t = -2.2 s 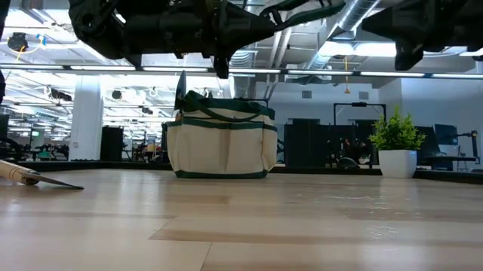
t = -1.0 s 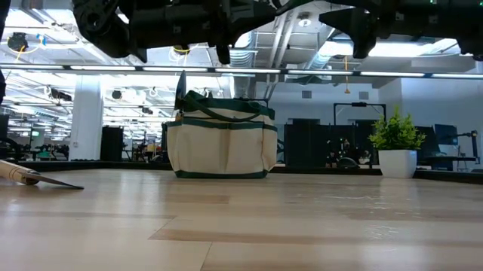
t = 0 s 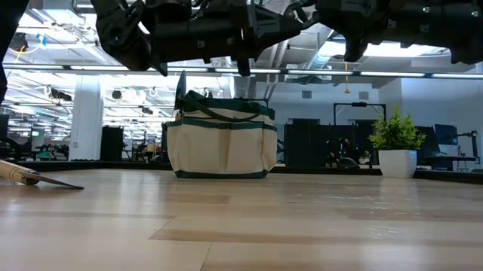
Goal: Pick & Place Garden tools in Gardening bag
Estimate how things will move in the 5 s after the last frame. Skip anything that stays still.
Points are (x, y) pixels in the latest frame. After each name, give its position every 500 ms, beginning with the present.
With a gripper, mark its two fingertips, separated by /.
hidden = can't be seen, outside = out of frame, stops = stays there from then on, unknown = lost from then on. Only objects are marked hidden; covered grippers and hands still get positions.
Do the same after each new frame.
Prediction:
green-handled pruning shears: (306, 10) (301, 18) (296, 25) (292, 35) (289, 50) (286, 65) (286, 69) (280, 95) (274, 110) stops
narrow metal trowel: (180, 111) (180, 111) (180, 111) (181, 112) (185, 113) (190, 114) (193, 114) (193, 114) (195, 114) (188, 113) (178, 111)
robot's left gripper: (297, 26)/(298, 26) (297, 26)/(298, 25) (292, 22)/(293, 16) outside (190, 3)/(190, 2) (165, 1)/(165, 1) (166, 3)/(166, 3) (166, 6)/(166, 6) (166, 7)/(166, 7) stops
robot's right gripper: (316, 4)/(313, 11) (316, 5)/(314, 9) (317, 4)/(315, 9) (296, 36)/(296, 39) (279, 42)/(278, 44) (285, 74)/(285, 75) (289, 62)/(290, 63) (282, 90)/(283, 90) (273, 111)/(274, 111) (273, 98)/(272, 97) (272, 105)/(271, 105)

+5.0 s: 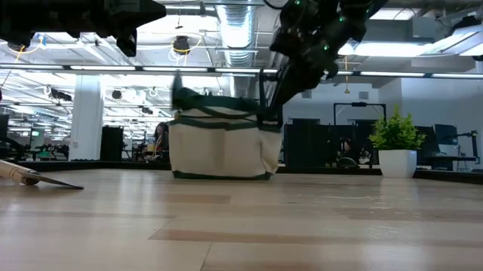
green-handled pruning shears: (270, 110) (265, 75) (261, 69) (263, 97) (265, 99) stops
narrow metal trowel: (178, 111) (170, 111) stops
robot's left gripper: (166, 10)/(166, 10) (166, 10)/(166, 10) (166, 10)/(166, 10) (166, 13)/(166, 13) (166, 13)/(166, 13) (166, 13)/(166, 13) (165, 12)/(165, 12) (146, 9)/(146, 8) (134, 3)/(133, 2) (164, 6)/(164, 6) outside
robot's right gripper: (272, 105)/(271, 105) (269, 68)/(266, 70) (265, 62)/(262, 64) (265, 103)/(262, 104) (267, 107)/(258, 109) (282, 47)/(269, 56) (316, 30)/(310, 37) (323, 32)/(322, 32) outside (293, 16)/(293, 16) (288, 29)/(288, 29)

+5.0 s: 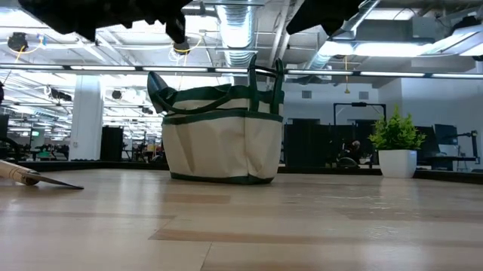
wide wooden-handled trowel: (30, 176) (30, 176) (30, 176) (30, 176) (30, 176) (30, 176) (30, 176) (30, 176) (32, 176) (36, 176) (40, 176)
robot's left gripper: outside outside (201, 11)/(201, 11) (119, 44)/(118, 44) (77, 59)/(76, 59) (88, 101)/(83, 100) (52, 107)/(51, 106) (35, 133)/(35, 133) (19, 167)/(19, 167) (4, 173)/(4, 173) (26, 160)/(26, 160)
robot's right gripper: (288, 29)/(288, 29) (280, 16)/(280, 16) (279, 13)/(279, 13) (286, 25)/(286, 25) (287, 26)/(287, 26) (288, 27)/(288, 27) (291, 33)/(291, 33) (296, 25)/(296, 25) (305, 17)/(305, 17) (308, 21)/(308, 21) (313, 24)/(313, 24)

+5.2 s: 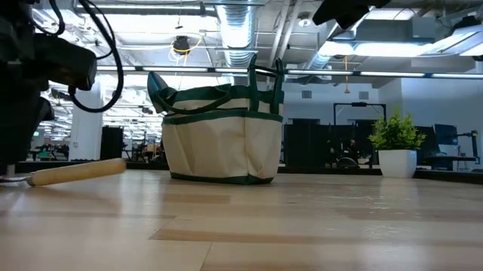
wide wooden-handled trowel: (41, 176) (50, 177) (71, 178) (87, 178) (94, 180) (101, 181) stops
robot's left gripper: (17, 163)/(17, 163) outside (44, 182)/(44, 182) (107, 187)/(107, 187) (121, 117)/(121, 117) (121, 102)/(121, 101) (145, 154)/(148, 146) (130, 164)/(133, 152) (157, 99)/(157, 99) (151, 106)/(151, 106) (136, 136)/(136, 136)
robot's right gripper: (315, 19)/(315, 19) (316, 16)/(316, 16) (316, 16)/(316, 16) (317, 17)/(317, 17) (317, 16)/(317, 16) (295, 39)/(295, 39) (302, 47)/(302, 47) (302, 48)/(302, 48) (314, 40)/(314, 40) (337, 28)/(337, 28) (333, 31)/(333, 31)

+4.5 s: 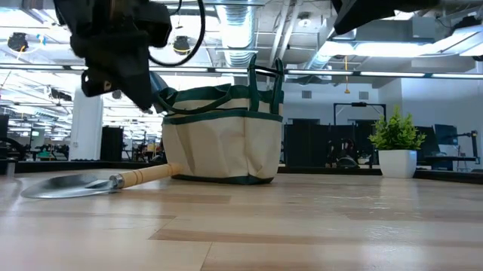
wide wooden-handled trowel: (101, 181) (101, 181) (101, 181) (101, 181) (101, 181) (97, 181) (94, 181) (93, 173) (94, 153) (140, 65) (162, 17)
robot's left gripper: (151, 106)/(151, 106) (136, 136)/(136, 136) (138, 135)/(138, 134) (153, 134)/(153, 133) (147, 157)/(159, 155) (116, 184)/(129, 183) (112, 186)/(123, 185) (111, 186)/(114, 186) (111, 160)/(111, 159) (147, 64)/(146, 61) (172, 15)/(172, 13)
robot's right gripper: (337, 28)/(337, 28) (333, 31)/(333, 31) (333, 32)/(333, 32) (336, 36)/(336, 36) (338, 40)/(338, 40) (338, 40)/(338, 40) (338, 40)/(338, 40) (338, 40)/(338, 40) (336, 37)/(336, 37) (319, 21)/(319, 21) outside

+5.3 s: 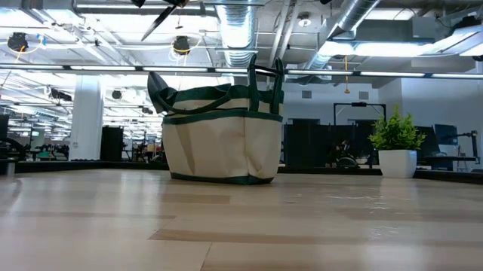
green-handled pruning shears: (266, 100) (266, 100) (266, 100) (263, 100) (233, 92) (224, 90) stops
beige and green gardening bag: (223, 135) (223, 135) (223, 135) (221, 135) (211, 133) stops
wide wooden-handled trowel: (172, 8) (188, 12) (188, 15) hidden hidden hidden hidden hidden hidden hidden (158, 7)
robot's left gripper: (185, 2)/(185, 0) (204, 3)/(204, 1) (206, 7)/(206, 4) outside outside outside outside outside outside outside outside
robot's right gripper: outside outside (311, 72)/(311, 72) (282, 126)/(282, 126) (259, 112)/(259, 112) (268, 88)/(268, 88) (291, 77)/(290, 77) (287, 83)/(278, 73) (281, 92)/(274, 87) (274, 100)/(271, 98) (274, 121)/(273, 121)

